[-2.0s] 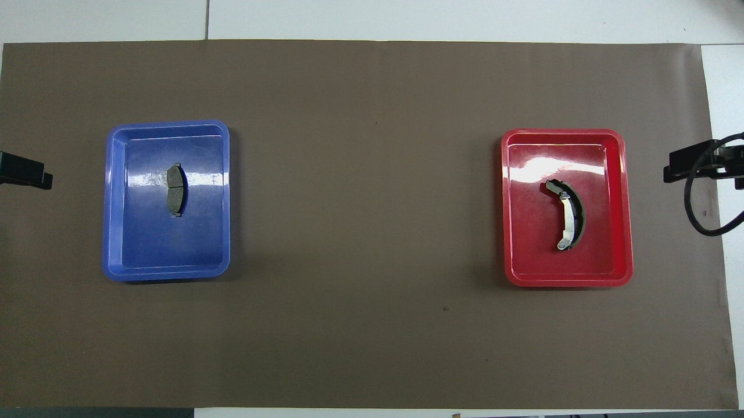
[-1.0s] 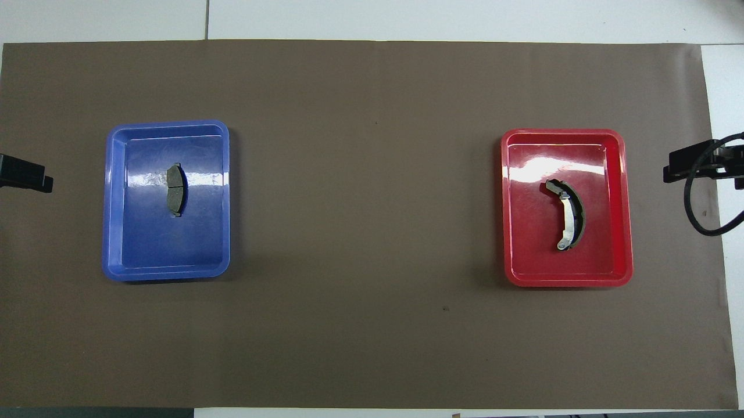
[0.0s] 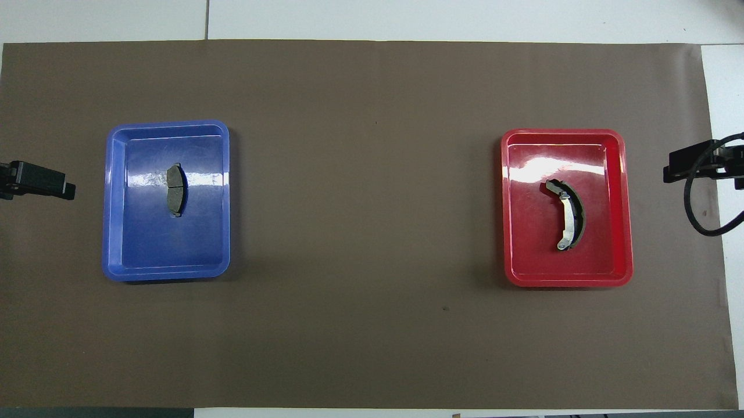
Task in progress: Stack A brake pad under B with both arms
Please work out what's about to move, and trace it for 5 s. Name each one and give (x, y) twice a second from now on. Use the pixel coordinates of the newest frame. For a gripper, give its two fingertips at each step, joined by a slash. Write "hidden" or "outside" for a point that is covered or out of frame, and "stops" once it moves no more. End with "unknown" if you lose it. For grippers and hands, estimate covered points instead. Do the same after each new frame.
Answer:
small dark brake pad: (176, 189) (176, 189) (176, 189) (176, 189) (174, 188) (189, 184) (254, 177) hidden hidden (357, 189) (357, 189)
curved brake shoe: (566, 214) (566, 214) (566, 214) (566, 214) (566, 214) (566, 214) (566, 214) (566, 214) (573, 204) (571, 195) (520, 183)
robot's left gripper: (66, 191)/(8, 192) (87, 161)/(30, 161) (149, 168)/(103, 170) (184, 182)/(144, 184) (186, 189)/(167, 190) (170, 180)/(152, 181) (253, 172)/(235, 172) (346, 184)/(329, 184) (366, 188)/(349, 188) (374, 187)/(336, 187) (300, 154)/(256, 159)
robot's right gripper: (737, 181)/(670, 175) (737, 181)/(670, 175) (735, 181)/(668, 175) (681, 189)/(624, 184) (617, 202)/(573, 202) (601, 210)/(560, 212) (593, 213)/(554, 215) (579, 213)/(561, 214) (588, 204)/(569, 205) (589, 193)/(569, 194) (542, 180)/(522, 183)

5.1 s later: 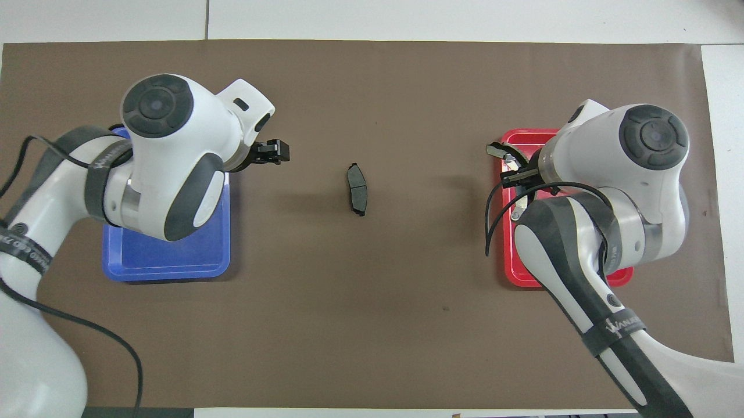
curved brake shoe: (512, 181) (434, 166) (392, 174) (370, 181) (362, 185) stops
robot's left gripper: (281, 156)/(235, 160) (165, 172)/(112, 172) (109, 184)/(51, 181) (105, 186)/(47, 182) (102, 186)/(44, 182) (94, 180)/(36, 178) (81, 181)/(21, 180) (71, 182)/(12, 180) stops
robot's right gripper: (533, 176)/(513, 180) (452, 163)/(431, 166) (405, 168)/(386, 170) (380, 181)/(362, 183) (378, 180)/(360, 182) (376, 176)/(358, 178) (376, 178)/(358, 180) (377, 178)/(358, 180) (389, 181)/(349, 186) (423, 162)/(380, 162) (548, 163)/(497, 156)

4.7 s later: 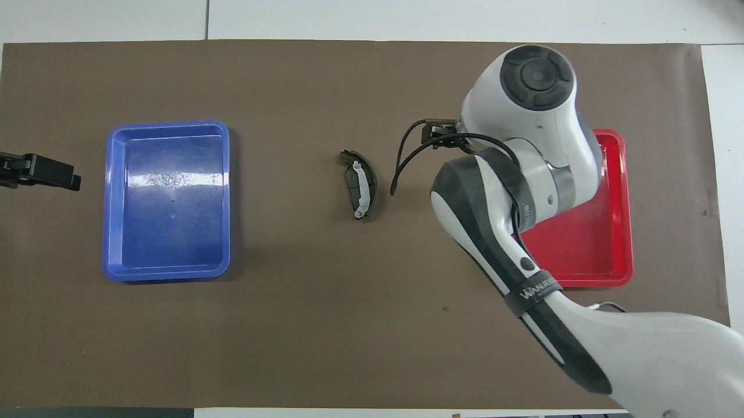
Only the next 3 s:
robot's right gripper: (481, 149)/(434, 144) (597, 169)/(541, 161) (727, 193)/(661, 182) outside/(677, 178) (743, 189)/(674, 181) outside/(687, 192) outside/(686, 193)

